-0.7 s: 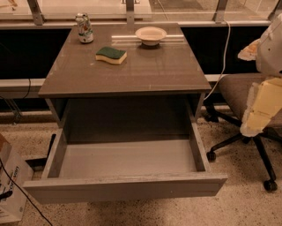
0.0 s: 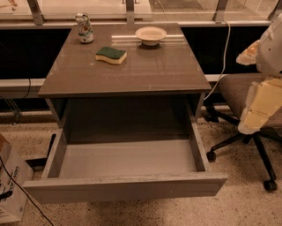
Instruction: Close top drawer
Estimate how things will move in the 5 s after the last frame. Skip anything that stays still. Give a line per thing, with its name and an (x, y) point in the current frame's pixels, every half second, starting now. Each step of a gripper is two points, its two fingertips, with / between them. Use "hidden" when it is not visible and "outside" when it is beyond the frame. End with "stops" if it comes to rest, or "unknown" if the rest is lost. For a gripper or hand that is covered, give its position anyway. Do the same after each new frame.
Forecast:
grey wooden drawer: (126, 151) (126, 151) (126, 151) (126, 151) (126, 151) (126, 151) (126, 151) (126, 151) (126, 149) (126, 143) (126, 135)
robot gripper with yellow fingers: (238, 61)/(245, 131) (228, 93)/(231, 124) (223, 108)/(224, 120) (218, 120)/(220, 125) (214, 142)/(216, 147) (211, 174)/(214, 179) (208, 190)/(211, 196) (204, 194)/(206, 200) (197, 190)/(200, 195) (190, 183)/(192, 187) (184, 173)/(186, 177)

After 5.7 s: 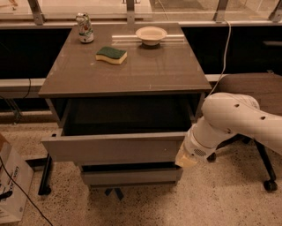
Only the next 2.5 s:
robot gripper with yellow fingers: (176, 160)/(178, 164) (174, 156)/(175, 160) (171, 147)/(171, 151) (168, 139)/(168, 145) (169, 138)/(167, 148) (169, 137)/(166, 152)

